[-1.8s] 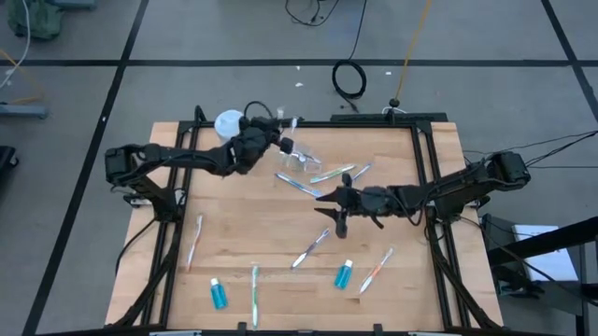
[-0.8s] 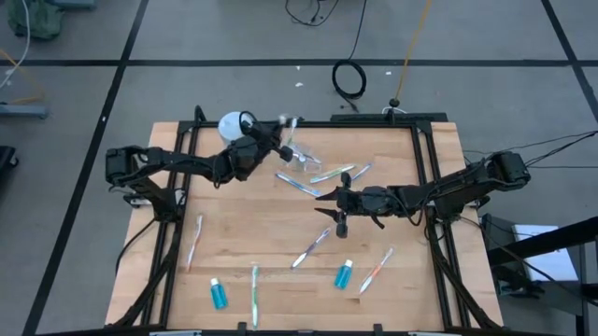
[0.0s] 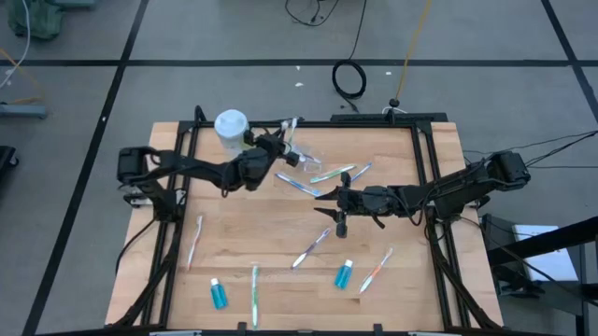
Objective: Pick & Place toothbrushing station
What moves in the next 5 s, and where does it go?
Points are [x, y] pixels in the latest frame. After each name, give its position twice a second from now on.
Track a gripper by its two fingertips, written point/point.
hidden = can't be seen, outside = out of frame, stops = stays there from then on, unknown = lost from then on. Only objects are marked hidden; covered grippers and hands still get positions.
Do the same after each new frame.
robot's left gripper: [283, 128]/[285, 129] [283, 127]/[284, 128] [277, 127]/[282, 129] [268, 125]/[277, 130] [258, 133]/[266, 140] [261, 145]/[268, 153] [273, 155]/[279, 163] stops
robot's right gripper: [314, 207]/[315, 199] [314, 207]/[315, 199] [312, 201]/[313, 192] [312, 188]/[313, 179] [312, 175]/[315, 165] [315, 176]/[319, 162] [333, 180]/[338, 169] [340, 193]/[341, 182] [344, 193]/[344, 183] [345, 195]/[345, 190] [326, 185]/[326, 185]

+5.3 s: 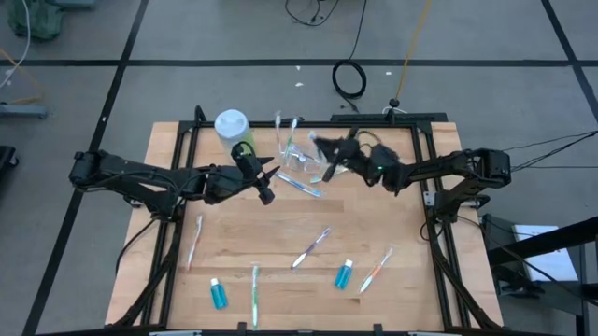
blue and white toothbrush: [322, 150] [319, 148] [316, 146] [310, 147] stops
robot's left gripper: [274, 158]/[280, 166] [275, 156]/[281, 165] [276, 156]/[281, 165] [275, 156]/[280, 165] [275, 156]/[280, 165] [277, 163]/[282, 172] [285, 171]/[288, 181] [279, 186]/[283, 194] [240, 212]/[245, 219] [201, 225]/[209, 229] [195, 234]/[204, 236]
robot's right gripper: [314, 139]/[315, 138] [320, 118]/[321, 117] [311, 130]/[311, 129] [307, 140]/[310, 138] [309, 146]/[312, 143] [338, 162]/[342, 158] [359, 181]/[360, 176] [362, 173]/[364, 168] [341, 172]/[344, 163] [333, 160]/[337, 150] [332, 169]/[335, 158]

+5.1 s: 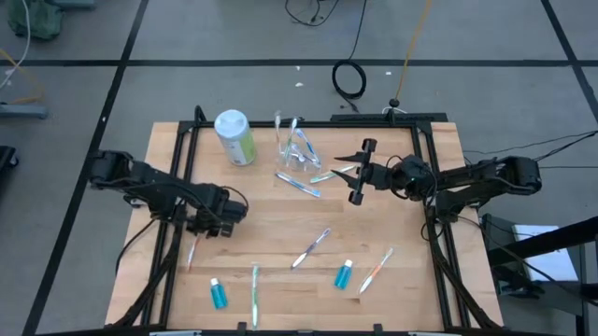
orange and white toothbrush: [194, 243] [188, 244] [197, 240] [228, 211] [262, 156] [283, 138] [290, 142] [293, 143] stops
robot's left gripper: [193, 236]/[202, 238] [186, 236]/[193, 240] [198, 238]/[198, 238] [231, 210]/[232, 211] [274, 147]/[274, 148] [275, 130]/[275, 130] [286, 141]/[287, 142] [289, 146]/[291, 148] [268, 136]/[273, 139] [252, 140]/[257, 143] [254, 141]/[259, 145]
robot's right gripper: [332, 169]/[335, 158] [331, 170]/[334, 159] [331, 170]/[334, 159] [332, 170]/[334, 159] [332, 170]/[334, 159] [332, 169]/[334, 159] [331, 170]/[334, 160] [331, 170]/[334, 160] [330, 171]/[332, 161] [326, 182]/[327, 172] [316, 187]/[317, 179]

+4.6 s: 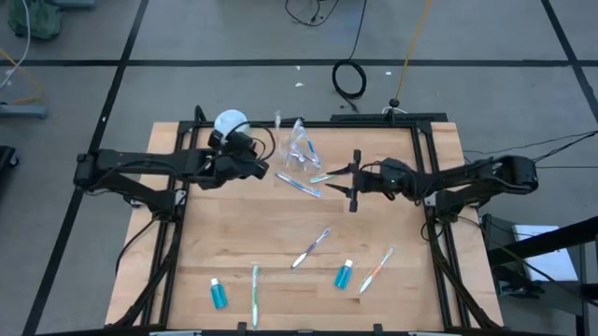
small blue mouthwash bottle: [218, 294] [218, 294] [218, 294] [218, 294] [218, 294] hidden hidden hidden [216, 297] [213, 299] [220, 268]
robot's left gripper: [251, 139]/[257, 143] [255, 142]/[260, 146] [267, 167]/[270, 172] [250, 216]/[253, 221] [222, 254]/[229, 258] [202, 277]/[216, 278] [208, 280]/[221, 281] [210, 287]/[222, 288] [211, 286]/[223, 287] [214, 286]/[221, 287] [222, 270]/[228, 272]
robot's right gripper: [325, 183]/[326, 173] [319, 186]/[320, 178] [325, 182]/[328, 174] [323, 173]/[325, 165] [317, 162]/[320, 153] stops

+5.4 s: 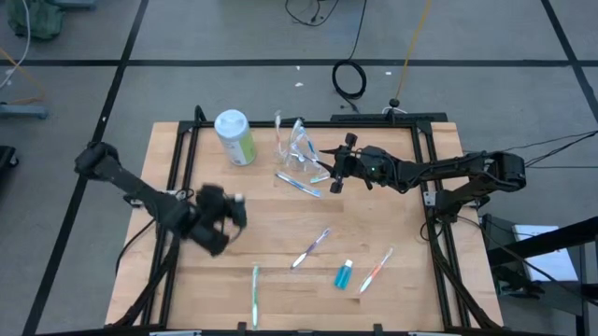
small blue mouthwash bottle: [235, 207] [264, 180] [294, 152] [296, 149] [298, 146] [298, 146] [299, 149] [301, 155] stops
robot's left gripper: [239, 198]/[245, 201] [283, 163]/[288, 167] [295, 145]/[300, 148] [297, 136]/[302, 139] [295, 133]/[300, 136] [296, 136]/[301, 140] [297, 138]/[301, 142] [295, 136]/[303, 144] [294, 129]/[303, 138] [294, 143]/[300, 152] [294, 158]/[299, 166]
robot's right gripper: [317, 160]/[320, 151] [317, 160]/[320, 151] [317, 160]/[320, 151] [317, 160]/[320, 151] [318, 156]/[321, 148] [318, 156]/[321, 148] [318, 156]/[321, 148] [318, 156]/[321, 148] [318, 157]/[321, 148] [318, 156]/[321, 148] [314, 174]/[315, 165]

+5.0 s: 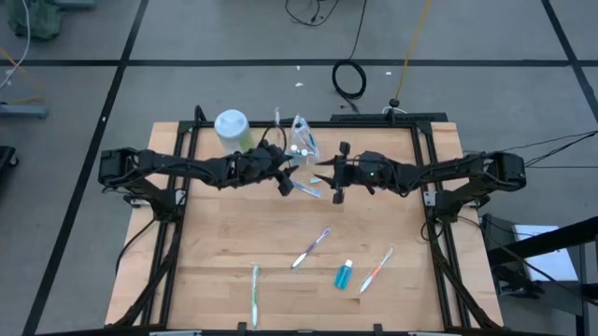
green and white toothbrush: [333, 174] [333, 174] [333, 174] [331, 174] [331, 175] [325, 164] [324, 145] [321, 138] [315, 143] stops
robot's right gripper: [314, 174]/[315, 165] [320, 182]/[321, 174] [322, 182]/[324, 174] [319, 182]/[321, 175] [322, 181]/[323, 178] [319, 168]/[319, 168] [320, 137]/[320, 137] [314, 129]/[314, 129] [310, 134]/[310, 134] stops

